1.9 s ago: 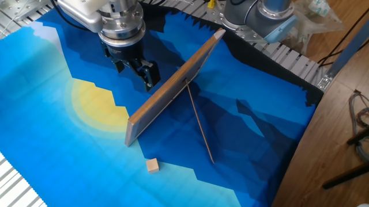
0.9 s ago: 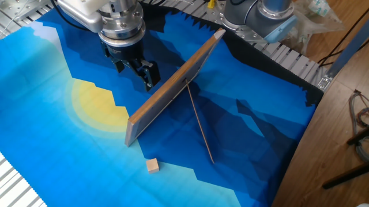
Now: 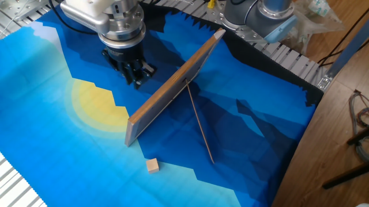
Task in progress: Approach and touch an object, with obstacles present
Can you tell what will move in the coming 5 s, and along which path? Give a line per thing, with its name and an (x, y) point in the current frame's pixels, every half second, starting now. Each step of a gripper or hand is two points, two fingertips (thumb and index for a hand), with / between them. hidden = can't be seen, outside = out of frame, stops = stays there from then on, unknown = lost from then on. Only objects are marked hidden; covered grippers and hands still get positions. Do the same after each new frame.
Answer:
gripper: (135, 83)/(135, 83) (136, 84)/(135, 84) (136, 85)/(136, 84) (134, 84)/(133, 84) (124, 89)/(124, 89) (129, 83)/(129, 83) (133, 79)/(133, 79) (131, 80)/(130, 80) (126, 83)/(126, 83) (123, 91)/(123, 91) (130, 67)/(130, 66)

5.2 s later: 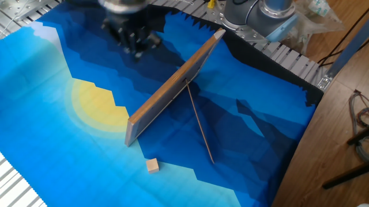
wooden picture frame: (172, 90) (172, 90) (172, 90) (172, 90) (172, 90) (172, 90) (173, 89) (174, 88) (182, 82) (199, 71) (209, 65)
hand on the right: outside outside outside outside outside outside outside (211, 67)/(214, 59) (218, 64)/(222, 57) (233, 58)/(238, 51) (243, 55)/(249, 48)
gripper: (137, 57)/(137, 57) (162, 52)/(161, 52) (181, 83)/(180, 82) (182, 119)/(182, 119) (175, 139)/(174, 139) (178, 136)/(178, 136) (187, 139)/(186, 139) (186, 158)/(186, 157) (180, 168)/(180, 168) (175, 171)/(174, 171) (169, 174)/(169, 174)

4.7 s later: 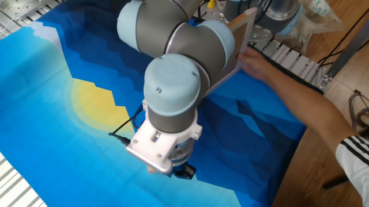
wooden picture frame: (205, 67) (212, 64) (212, 64) (212, 63) (211, 63) (211, 63) (212, 63) (213, 64) (213, 64) (213, 65) (213, 67)
small wooden cube: (152, 166) hidden hidden hidden (146, 157) stops
hand on the right: (238, 55)/(244, 48) (246, 54)/(252, 47) (246, 54)/(252, 47) (246, 54)/(252, 47) (245, 54)/(252, 47) (246, 53)/(252, 47) (247, 54)/(252, 47) stops
gripper: (172, 172)/(172, 172) (166, 177)/(166, 177) (161, 177)/(161, 177) (156, 173)/(156, 173) (152, 165)/(152, 165) (153, 154)/(153, 154) (157, 129)/(157, 129) (160, 111)/(159, 111) (155, 123)/(154, 123) (155, 114)/(154, 113) (151, 77)/(151, 77)

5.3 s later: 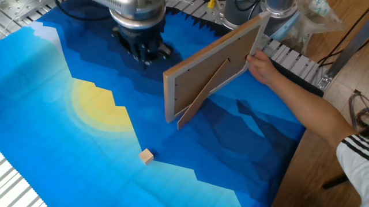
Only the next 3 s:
large wooden block: hidden hidden hidden (234, 177) (234, 182) (235, 184) (236, 185)
hand on the left: outside outside outside (240, 183)/(227, 163) (246, 181)/(223, 170) (245, 187)/(217, 176) (240, 195)/(214, 178)
gripper: (145, 63)/(145, 62) (152, 60)/(151, 60) (144, 62)/(144, 62) (128, 32)/(127, 32) (118, 28)/(118, 28) (120, 38)/(120, 37) (121, 44)/(121, 44)

